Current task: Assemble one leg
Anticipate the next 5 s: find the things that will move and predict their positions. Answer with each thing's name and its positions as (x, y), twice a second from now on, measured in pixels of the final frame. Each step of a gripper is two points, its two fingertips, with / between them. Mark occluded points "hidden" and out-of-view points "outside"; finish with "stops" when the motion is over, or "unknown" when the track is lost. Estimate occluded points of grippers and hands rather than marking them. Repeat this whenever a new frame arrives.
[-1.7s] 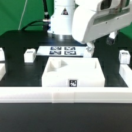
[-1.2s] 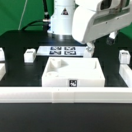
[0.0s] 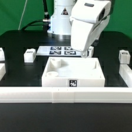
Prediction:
white square tabletop: (73, 72) (73, 72) (73, 72) (73, 72) (73, 72) (73, 72) (72, 73) (74, 73) (88, 76) (95, 77) (99, 78)
gripper: (85, 56)/(93, 46) (85, 58)/(89, 49) (82, 59)/(83, 51) (79, 62)/(80, 53) (77, 69)/(78, 60) (77, 66)/(77, 62) (77, 64)/(77, 64) (78, 65)/(78, 64) (89, 67)/(89, 66) (98, 69)/(97, 68) (98, 70)/(97, 68)

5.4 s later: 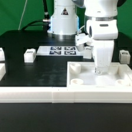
gripper: (98, 73)/(96, 65) (98, 74)/(95, 65) (100, 63)/(101, 56) (107, 56)/(110, 49) (103, 55)/(116, 51) (114, 53)/outside (115, 52)/outside (115, 51)/outside (113, 52)/(131, 52) (114, 55)/outside (112, 56)/(130, 57)

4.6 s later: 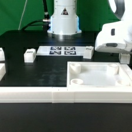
white table leg with tags: (125, 57) (123, 57) (122, 57) (121, 55) (119, 52) (117, 48) (113, 44) (106, 41) (113, 45) (120, 49) (124, 53)
gripper: (113, 55)/(131, 56) (112, 56)/(130, 57) (116, 57)/(125, 57) (115, 56)/(123, 56) (111, 40)/(120, 41) (113, 42)/(122, 42) (106, 46)/(116, 45) (102, 40)/(112, 39) (107, 43)/(117, 42) (115, 48)/(126, 46) (119, 49)/(130, 48)

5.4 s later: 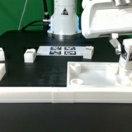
white table leg with tags: (128, 57) (124, 64) (125, 68) (125, 70) (125, 69) stops
gripper: (123, 54)/outside (117, 61)/(128, 60) (120, 66)/(131, 65) (120, 67)/(131, 66) (114, 68)/outside (116, 65)/outside (120, 59)/outside (115, 63)/outside (113, 64)/outside (119, 63)/(131, 61) (117, 63)/(130, 62)

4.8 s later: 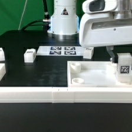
gripper: (118, 63)/(131, 62) (118, 62)/(129, 64) (120, 61)/(127, 65) (116, 60)/outside (111, 64)/outside (110, 65)/outside (118, 65)/(130, 65) (118, 65)/(131, 67) (121, 64)/(129, 67) (122, 64)/(128, 68) (114, 64)/outside

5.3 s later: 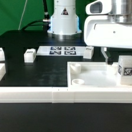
gripper: (112, 65)/outside (113, 66)/outside (119, 66)/outside (119, 66)/outside (118, 64)/(129, 66) (120, 64)/(126, 66) (120, 62)/(127, 67) (115, 63)/outside (112, 65)/outside (111, 68)/outside (118, 68)/(131, 68)

